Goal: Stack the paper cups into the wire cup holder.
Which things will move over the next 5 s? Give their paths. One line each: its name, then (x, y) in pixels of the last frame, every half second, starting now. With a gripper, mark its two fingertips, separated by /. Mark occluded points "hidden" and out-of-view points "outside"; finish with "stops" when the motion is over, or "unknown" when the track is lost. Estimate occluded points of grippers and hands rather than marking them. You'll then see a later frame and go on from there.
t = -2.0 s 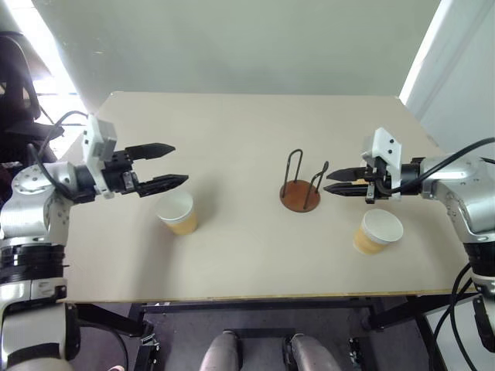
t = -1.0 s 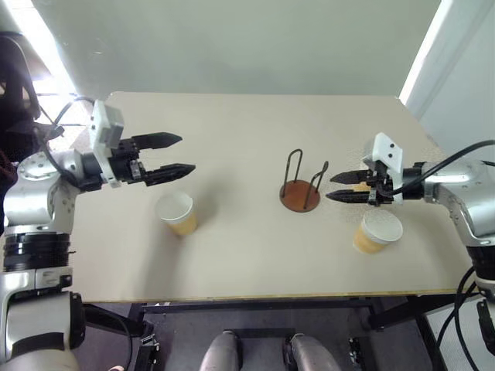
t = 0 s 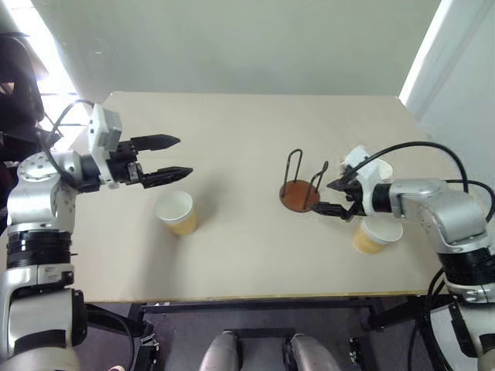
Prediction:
wire cup holder with wooden base: (302, 185) (302, 185) (302, 185) (301, 185) (299, 185) (298, 189) (275, 197) (269, 213) (268, 220) (270, 223) (263, 227)
right gripper: (326, 185)/(309, 206) (321, 182)/(303, 203) (316, 176)/(301, 199) (307, 169)/(290, 194) (303, 181)/(299, 185) (303, 185)/(300, 189) (285, 194)/(284, 198) (281, 209)/(282, 215) (279, 215)/(281, 220) (281, 218)/(282, 223) (278, 212)/(282, 236)

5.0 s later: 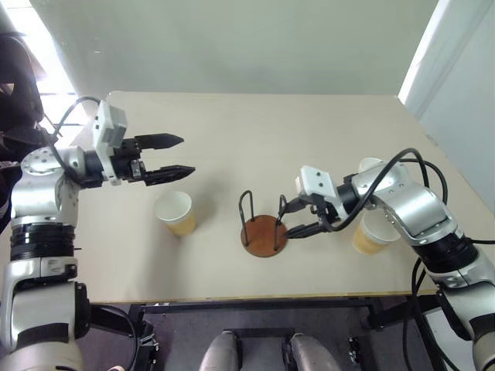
yellow and white paper cup: (370, 177) (370, 177) (370, 177) (370, 177) (370, 177) (370, 177) (368, 175) (357, 166) (325, 136) (311, 143) (301, 160)
left gripper: (184, 140)/(196, 169) (182, 144)/(193, 172) (188, 138)/(199, 167) (196, 137)/(205, 167) (206, 135)/(213, 166) (210, 131)/(217, 163) (208, 134)/(214, 165) (210, 142)/(215, 172) (221, 147)/(224, 176) (223, 151)/(227, 179) (221, 156)/(224, 184)
right gripper: (278, 212)/(282, 236) (278, 206)/(282, 243) (315, 166)/(313, 202) (348, 152)/(345, 183) (373, 165)/(376, 190) (374, 171)/(379, 193) (373, 173)/(376, 185) (365, 170)/(367, 175) (337, 145)/(339, 150) (327, 151)/(328, 158) (319, 167)/(319, 174)

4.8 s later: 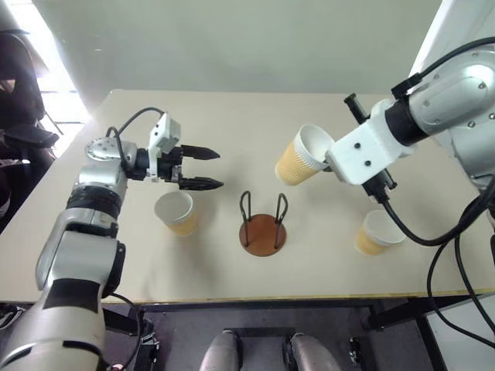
yellow and white paper cup: (305, 155) (295, 168) (285, 180) (273, 203) (266, 218) stops
yellow and white paper cup: (176, 213) (176, 213) (176, 213) (176, 213) (176, 213) (176, 213) (177, 214) (176, 213) (175, 213) (175, 212) (184, 202)
left gripper: (220, 156)/(224, 184) (222, 157)/(224, 185) (224, 157)/(224, 186) (225, 158)/(225, 187) (217, 157)/(215, 186) (183, 179)/(175, 211) (165, 195)/(152, 230) (165, 194)/(148, 228) (165, 195)/(144, 228) (170, 200)/(146, 230) (182, 197)/(161, 222)
right gripper: (323, 162)/(323, 170) (314, 173)/(313, 181) (304, 184)/(304, 192) (289, 191)/(297, 204) (293, 167)/(304, 192) (313, 154)/(319, 183) (321, 157)/(327, 187) (324, 160)/(330, 189) (327, 160)/(334, 189) (328, 161)/(335, 190) (328, 166)/(335, 194)

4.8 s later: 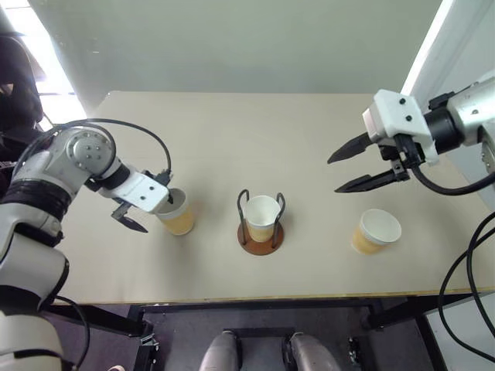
yellow and white paper cup: (262, 218) (264, 218) (265, 219) (266, 219) (269, 219) (272, 219) (272, 219) (270, 219) stops
yellow and white paper cup: (174, 212) (198, 187) (222, 163) (247, 142) (256, 157) (265, 172) (268, 184) (268, 198) (268, 213) stops
yellow and white paper cup: (377, 231) (378, 232) (379, 233) (381, 233) (383, 234) stops
left gripper: (173, 204)/(148, 233) (194, 186)/(180, 207) (215, 168)/(211, 182) (238, 151)/(242, 161) (246, 165)/(249, 175) (254, 179)/(255, 188) (258, 185)/(252, 198) (261, 185)/(241, 205) (265, 184)/(230, 212) (278, 167)/(251, 202) (287, 153)/(264, 195)
right gripper: (327, 163)/(334, 192) (330, 169)/(337, 197) (334, 175)/(339, 202) (339, 182)/(344, 208) (343, 187)/(350, 213) (348, 192)/(355, 218) (349, 195)/(356, 221) (348, 196)/(355, 222) (346, 197)/(353, 223) (372, 215)/(380, 241) (395, 230)/(405, 256)

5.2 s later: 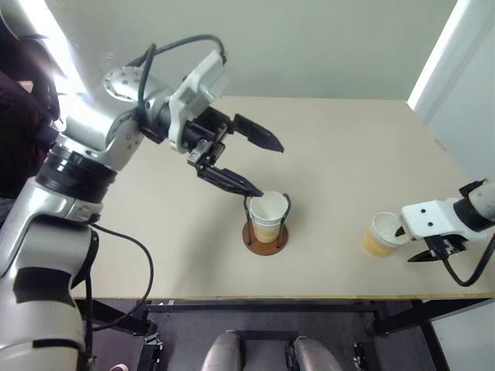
yellow and white paper cup: (387, 234) (387, 234) (381, 210) (374, 182) (348, 173) (323, 163) (300, 170) (283, 172) (276, 181) (268, 190) (265, 195)
left gripper: (284, 151)/(264, 195) (250, 169)/(235, 206) (233, 180)/(219, 216) (220, 190)/(207, 224) (227, 189)/(215, 222) (235, 189)/(223, 221) (234, 190)/(223, 221) (232, 190)/(220, 221) (233, 189)/(220, 220) (230, 188)/(218, 219) (228, 188)/(216, 219)
right gripper: (395, 236)/(407, 261) (387, 234)/(399, 258) (388, 214)/(395, 229) (385, 191)/(388, 198) (361, 182)/(363, 190) (337, 173)/(338, 182) (314, 179)/(314, 188) (297, 181)/(296, 189) (292, 190)/(291, 199) (279, 186)/(287, 210) (266, 181)/(283, 220)

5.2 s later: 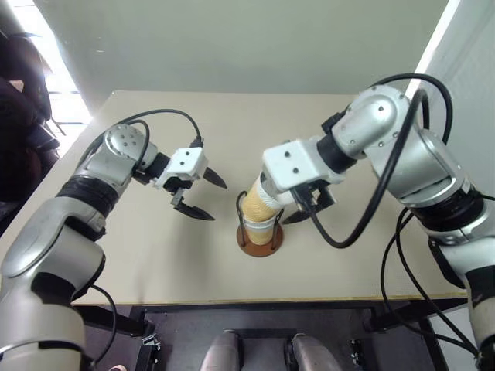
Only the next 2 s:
yellow and white paper cup: (265, 196) (261, 210) stops
left gripper: (227, 188)/(215, 220) (227, 188)/(215, 220) (218, 169)/(214, 200) (207, 172)/(203, 202) (205, 169)/(203, 201)
right gripper: (261, 179)/(282, 223) (258, 167)/(275, 211) (312, 141)/(310, 181) (336, 139)/(324, 172) (331, 146)/(320, 175)

